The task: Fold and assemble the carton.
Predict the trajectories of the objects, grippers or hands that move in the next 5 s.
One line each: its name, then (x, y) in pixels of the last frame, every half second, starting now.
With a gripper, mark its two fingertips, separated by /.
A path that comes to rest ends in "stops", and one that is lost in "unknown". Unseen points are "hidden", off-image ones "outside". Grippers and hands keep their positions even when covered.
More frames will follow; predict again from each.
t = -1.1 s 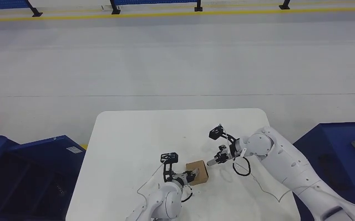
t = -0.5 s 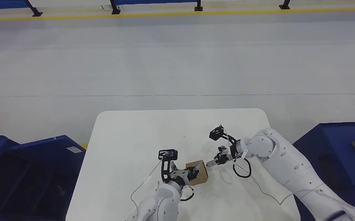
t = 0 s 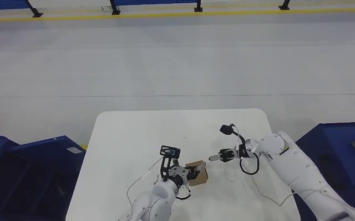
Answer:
small brown cardboard carton: (197, 172) (197, 172) (197, 172) (196, 172) (193, 172) (194, 174) (197, 176) (198, 177) (194, 173) (189, 171) (187, 169)
robot's left gripper: (179, 157)/(208, 164) (178, 159)/(199, 185) (175, 167)/(188, 196) (180, 163)/(190, 194) (186, 161)/(195, 191) (188, 165)/(194, 185) (187, 167)/(193, 185) (192, 169)/(197, 174) (180, 167)/(189, 170) (176, 150)/(189, 173) (191, 163)/(192, 163)
robot's right gripper: (209, 159)/(221, 156) (216, 152)/(223, 161) (207, 155)/(215, 168) (199, 153)/(205, 171) (195, 153)/(202, 170) (196, 151)/(203, 168) (207, 143)/(210, 161) stops

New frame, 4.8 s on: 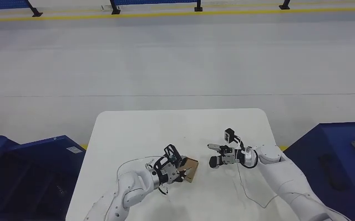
robot's left gripper: (188, 160)/(195, 171) (192, 164)/(193, 164) (193, 163)/(193, 163) (193, 163)/(193, 163) (193, 164)/(193, 164) (194, 165)/(194, 165) (195, 165)/(195, 165) (194, 166)/(195, 166) (194, 165)/(194, 165) (192, 157)/(192, 158) (166, 148)/(174, 157)

